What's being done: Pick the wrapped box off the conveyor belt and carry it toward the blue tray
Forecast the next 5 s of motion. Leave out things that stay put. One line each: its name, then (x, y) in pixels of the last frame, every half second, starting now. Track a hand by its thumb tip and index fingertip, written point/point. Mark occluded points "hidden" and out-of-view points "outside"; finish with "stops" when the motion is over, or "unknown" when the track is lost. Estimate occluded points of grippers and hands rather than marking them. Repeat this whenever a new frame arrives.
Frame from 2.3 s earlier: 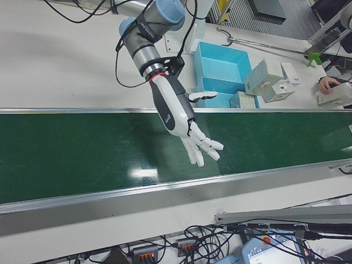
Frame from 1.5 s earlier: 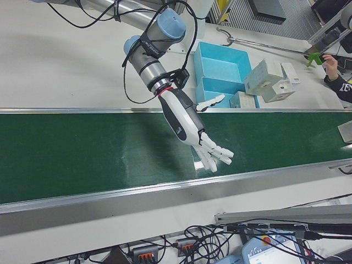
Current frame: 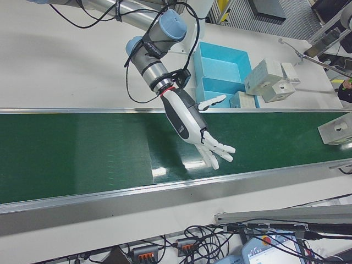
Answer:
large wrapped white box: (340, 129) (335, 129) (329, 129) (321, 129) (313, 129) (304, 130) (295, 130) (285, 130) (274, 131) (263, 131) (252, 131)
reacher tool with green handle: (322, 64) (315, 74) (314, 78) (323, 74) (323, 68) (299, 60) (283, 57) (295, 67) (302, 75) (304, 79) (306, 82)
tall white carton: (263, 77) (264, 77) (271, 78) (287, 80) (299, 81) (299, 81) (299, 82) (300, 84) (303, 88) (308, 93) (312, 97)
small white carton: (278, 90) (277, 90) (277, 90) (275, 91) (274, 91) (274, 91) (276, 93) (283, 98) (289, 101) (295, 103) (300, 105)
small white labelled carton: (288, 75) (288, 75) (288, 74) (286, 74) (285, 73) (285, 73) (287, 77) (297, 91) (306, 98) (314, 94) (321, 91)
white five-fingered robot hand: (225, 96)/(235, 150) (227, 97)/(236, 149) (227, 97)/(236, 150) (225, 98)/(235, 152) (224, 98)/(233, 154) (224, 97)/(234, 153) (224, 97)/(233, 153) (221, 100)/(229, 156) (220, 102)/(227, 157) (221, 102)/(229, 157) (221, 103)/(231, 157)
human hand: (344, 84)/(349, 81) (344, 88)/(348, 85) (344, 91)/(348, 88) outside outside outside (325, 69)/(324, 65) (333, 63)/(331, 65) (337, 60)/(334, 65) (335, 61)/(331, 63) (334, 63)/(330, 62)

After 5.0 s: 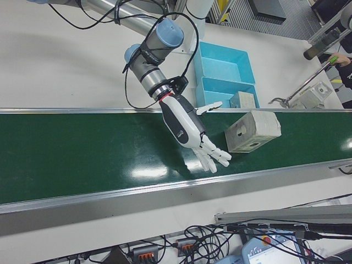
large wrapped white box: (253, 131) (241, 131) (232, 130) (224, 129) (232, 117) (260, 93) (287, 69) (292, 69) (299, 67) (307, 62) (315, 58)
reacher tool with green handle: (306, 84) (304, 67) (297, 62) (289, 58) (284, 57) stops
white five-fingered robot hand: (222, 103)/(231, 157) (219, 107)/(228, 159) (213, 110)/(225, 155) (206, 113)/(221, 149) (214, 106)/(231, 135) (239, 86)/(260, 111) (264, 67)/(288, 89) (271, 66)/(294, 89) (278, 64)/(300, 87) (287, 59)/(311, 80) (294, 55)/(321, 74)
human hand: (333, 62)/(328, 61) (344, 76)/(346, 72) (340, 82)/(341, 80) (333, 85)/(330, 86) (328, 87)/(325, 90) stops

